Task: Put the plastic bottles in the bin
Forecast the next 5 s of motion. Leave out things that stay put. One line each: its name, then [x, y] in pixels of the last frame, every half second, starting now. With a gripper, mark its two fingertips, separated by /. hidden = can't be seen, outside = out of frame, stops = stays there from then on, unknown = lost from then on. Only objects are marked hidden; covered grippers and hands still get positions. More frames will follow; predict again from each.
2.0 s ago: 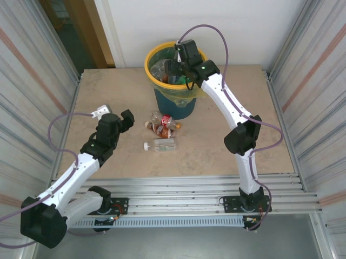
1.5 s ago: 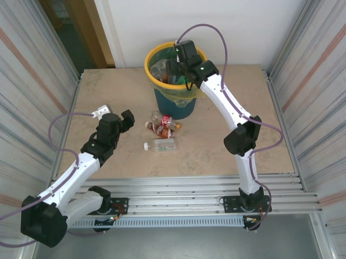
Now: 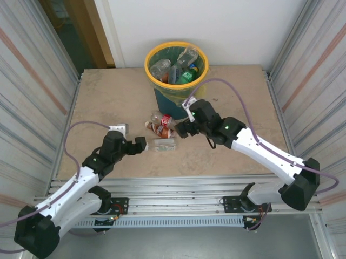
clear bottle with white cap: [161, 145] [161, 145] [161, 145] [161, 145] [161, 146] [161, 147] hidden [168, 69] [169, 63] [171, 58] [173, 58]
robot's left gripper: [125, 140]/[143, 139] [118, 143]/[136, 140] [117, 145]/[134, 140] [117, 146]/[134, 141] [117, 146]/[134, 141] [117, 146]/[134, 142] [117, 146]/[134, 141] [117, 147]/[134, 142] [117, 146]/[135, 141] stops
robot's right gripper: [180, 124]/[198, 113] [166, 145]/[177, 129] [160, 150]/[166, 135] [158, 150]/[163, 136] [160, 151]/[164, 142] [162, 152]/[163, 146] [159, 137]/[162, 131] [163, 90]/[169, 83] [166, 60]/[172, 54] [171, 62]/[175, 56] [172, 66]/[180, 54]

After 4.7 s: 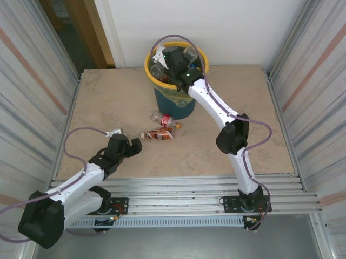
brown coffee bottle: [158, 134] [158, 134] [158, 134] [158, 134] [158, 134] [158, 134] [158, 135] [157, 137] [156, 139] [152, 133] [151, 116]
robot's right gripper: [173, 63]/[179, 55] [169, 68]/[178, 56] [166, 63]/[181, 49] [165, 108]/[177, 93] [157, 131]/[166, 116] [152, 136]/[160, 122] [154, 139]/[161, 125] [156, 142]/[162, 131] [155, 149]/[160, 139] [154, 150]/[158, 141] [149, 125]/[156, 116]

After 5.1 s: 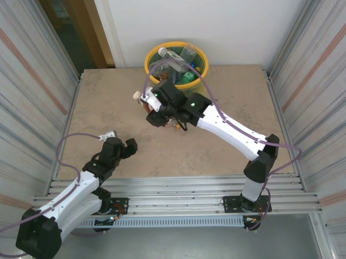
brown coffee bottle: [152, 107] [172, 75] [172, 61] [173, 63] [174, 67] [175, 72] [175, 71] [175, 71] hidden hidden [175, 71]
robot's right gripper: [151, 116]/[158, 107] [169, 83]/[178, 75] [167, 65]/[177, 58] [168, 72]/[177, 65] [168, 73]/[181, 64] [171, 71]/[178, 66] [170, 72]/[179, 66] [165, 71]/[179, 62] [155, 101]/[168, 88] [152, 123]/[162, 109] [153, 127]/[162, 113]

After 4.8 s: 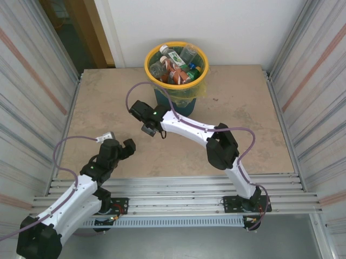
red-label cola bottle with yellow cap: hidden hidden hidden [162, 125] [154, 133] [152, 113] [184, 87] [201, 66] [200, 60] [196, 59] [193, 58]
robot's right gripper: [152, 127]/[161, 113] [156, 125]/[164, 111] [157, 128]/[164, 115] [157, 129]/[162, 120] [148, 137]/[153, 128] [141, 121]/[150, 112] [176, 85]/[188, 82] [200, 59]/[210, 62] [196, 50]/[204, 56] [192, 53]/[202, 59] [185, 52]/[196, 54]

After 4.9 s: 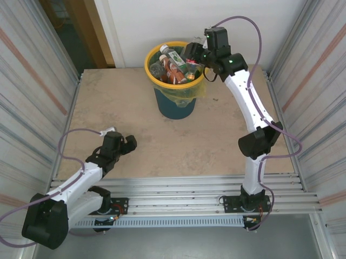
robot's left gripper: [115, 146]/[131, 139] [115, 146]/[131, 139] [115, 146]/[132, 139] [115, 146]/[132, 140] [115, 146]/[132, 140] [113, 145]/[130, 138] [102, 141]/[121, 134] [89, 144]/[108, 136] [84, 139]/[105, 132] [91, 135]/[111, 132] [99, 124]/[119, 125]
robot's right gripper: [189, 51]/[199, 54] [181, 51]/[193, 47] [179, 58]/[194, 50] [177, 57]/[190, 50] [183, 59]/[194, 54] [207, 80]/[229, 76] [228, 108]/[250, 107] [246, 122]/[267, 129] [253, 128]/[273, 138] [247, 126]/[267, 134] [245, 124]/[264, 130]

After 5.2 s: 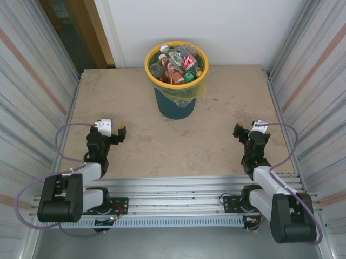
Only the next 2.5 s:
robot's right gripper: [242, 124]/[260, 129] [235, 124]/[253, 128] [238, 122]/[256, 126] [236, 122]/[253, 126] [229, 118]/[246, 118] [229, 118]/[246, 119]

